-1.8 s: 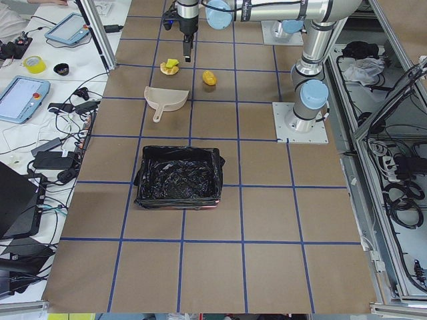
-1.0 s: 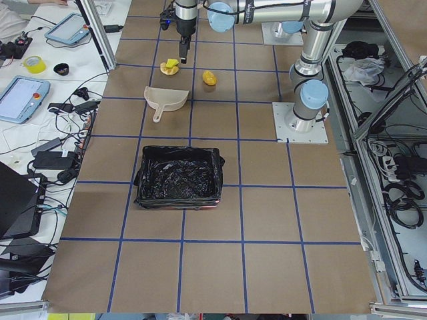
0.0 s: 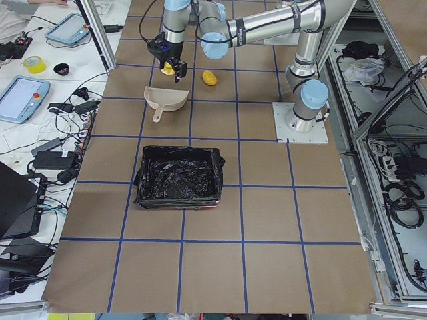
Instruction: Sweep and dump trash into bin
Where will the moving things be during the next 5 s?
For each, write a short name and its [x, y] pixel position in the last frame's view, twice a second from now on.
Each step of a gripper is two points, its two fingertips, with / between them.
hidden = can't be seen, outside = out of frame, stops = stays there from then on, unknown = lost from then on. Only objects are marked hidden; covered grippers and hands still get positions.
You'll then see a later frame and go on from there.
beige dustpan: [165, 100] [165, 100] [165, 100] [165, 100] [163, 100] [159, 98] [160, 94] [162, 91] [163, 89] stops
robot's left gripper: [176, 81]/[163, 69] [175, 97]/[157, 91] [166, 106]/[148, 103] [163, 112]/[146, 109] [164, 115]/[147, 112] [153, 114]/[146, 113] [152, 109]/[146, 107] [161, 105]/[154, 104] [165, 102]/[158, 101] stops
robot's right gripper: [208, 8]/outside [212, 7]/outside [214, 10]/[209, 3] [214, 10]/[209, 3] [211, 9]/[207, 2] [209, 10]/[205, 3] [207, 11]/[204, 4] [205, 11]/[202, 5] [202, 11]/[199, 5] stops

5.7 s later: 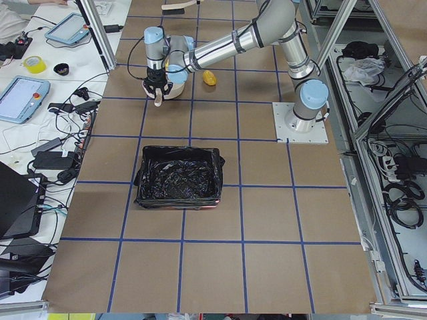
beige dustpan: [164, 88] [164, 88] [164, 88] [164, 88] [165, 88] [180, 91] [195, 93] [201, 95] stops
beige hand brush with black bristles: [179, 7] hidden hidden hidden hidden hidden [212, 45] [212, 48] [210, 53] [209, 58] [202, 64]
yellow sponge piece: [172, 63] [172, 63] [172, 63] [169, 71] [164, 87] [177, 90] [189, 93] [196, 95] stops
robot's left gripper: [163, 101]/[156, 101] [163, 101]/[156, 101] [163, 101]/[156, 101] [163, 101]/[156, 101] [163, 100]/[156, 99] [166, 105]/[160, 103] [184, 109]/[177, 108] [199, 109]/[193, 109] [203, 110]/[197, 110] stops
robot's right gripper: [197, 5]/[196, 2] [196, 25]/[196, 23] [197, 56]/[198, 53] [193, 74]/[193, 72] [198, 58]/[198, 55] [213, 44]/[214, 40] [224, 45]/[226, 42] [230, 52]/[232, 49] [233, 59]/[235, 56] [226, 74]/[228, 71] [217, 76]/[218, 73]

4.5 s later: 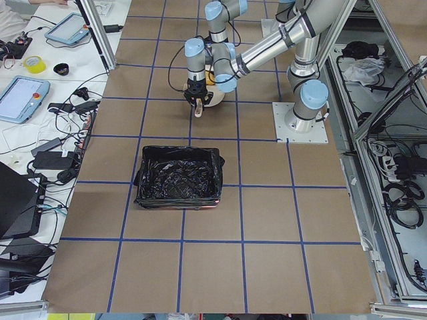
beige dustpan: [204, 96] [203, 96] [203, 95] [201, 94] [200, 91] [198, 89] [191, 89] [181, 91] [172, 98] [165, 130] [158, 161]
beige hand brush with black bristles: [209, 57] [202, 63] [195, 69] [193, 66] [192, 59] [190, 53] [188, 39] [186, 23] [184, 10] stops
yellow sponge piece: [199, 96] [199, 96] [199, 95] [198, 94] [197, 91] [195, 89] [188, 89] [179, 90] [169, 96] [162, 128] [154, 159]
golden potato-shaped lump: [209, 78] [208, 81] [207, 83] [206, 84] [207, 83] [207, 83] [201, 85] [191, 87] [182, 96] [176, 130] [169, 164]
robot's left gripper: [203, 110]/[197, 110] [202, 110]/[196, 110] [202, 110]/[196, 110] [202, 109]/[196, 108] [202, 107]/[195, 107] [199, 105]/[193, 105] [186, 95]/[180, 95] [171, 98]/[164, 97] [158, 124]/[150, 122] [146, 163]/[137, 160] [132, 189]/[124, 184]
robot's right gripper: [226, 74]/[228, 71] [218, 76]/[219, 73] [215, 74]/[216, 72] [223, 77]/[224, 74] [226, 78]/[227, 75] [216, 58]/[217, 56] [200, 28]/[201, 25] [199, 11]/[200, 9] [202, 10]/[202, 8] stops

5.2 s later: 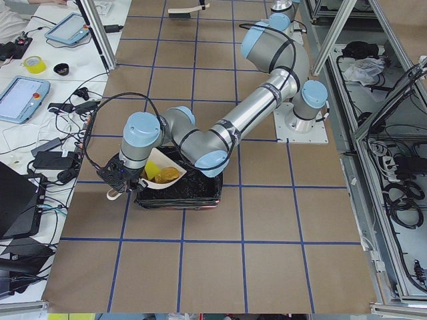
beige dustpan: [155, 172] [156, 169] [156, 165] [155, 162] [148, 156] [143, 153] [142, 156] [143, 160] [143, 158] [141, 148] [149, 133]
yellow sponge piece: [151, 169] [167, 175] [182, 181] [193, 185] stops
pale curved croissant: [142, 173] [156, 171] [170, 168] [181, 166] stops
golden potato-shaped lump: [167, 175] [180, 175] [193, 174] [204, 173] stops
robot's left gripper: [127, 191]/[120, 185] [114, 181]/[109, 173] [120, 165]/[116, 156] [129, 157]/[126, 148] [124, 142]/[124, 132] [125, 134]/[127, 124] [127, 133]/[130, 124] [134, 140]/[136, 132] [130, 140]/[131, 131] [118, 135]/[116, 126] [132, 127]/[126, 121]
robot's right gripper: [203, 10]/[203, 8] [203, 10]/[203, 7] outside outside outside outside outside outside outside stops

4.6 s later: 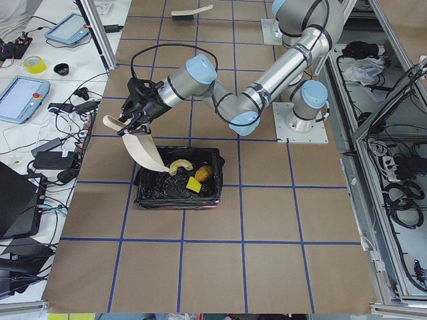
beige dustpan: [140, 146] [152, 130] [159, 115] [155, 103] [154, 96] [157, 99] [159, 98] [161, 98] [162, 98] stops
robot's left gripper: [120, 133]/[117, 125] [134, 125]/[128, 120] [143, 120]/[135, 116] [148, 114]/[141, 112] [153, 111]/[147, 110] [158, 114]/[152, 113] [160, 114]/[153, 114] [162, 112]/[156, 111] stops

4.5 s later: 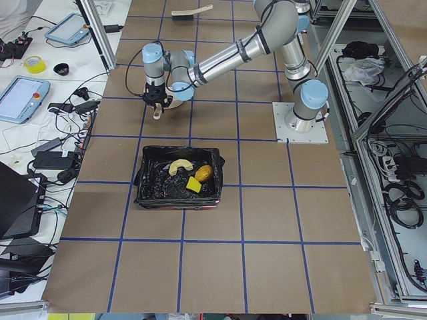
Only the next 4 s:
robot's left gripper: [162, 112]/[156, 112] [162, 112]/[156, 111] [163, 111]/[156, 110] [163, 110]/[155, 109] [157, 102]/[150, 97] [149, 82]/[146, 74] [159, 75]/[157, 64] [179, 66]/[179, 51] [192, 60]/[193, 47]

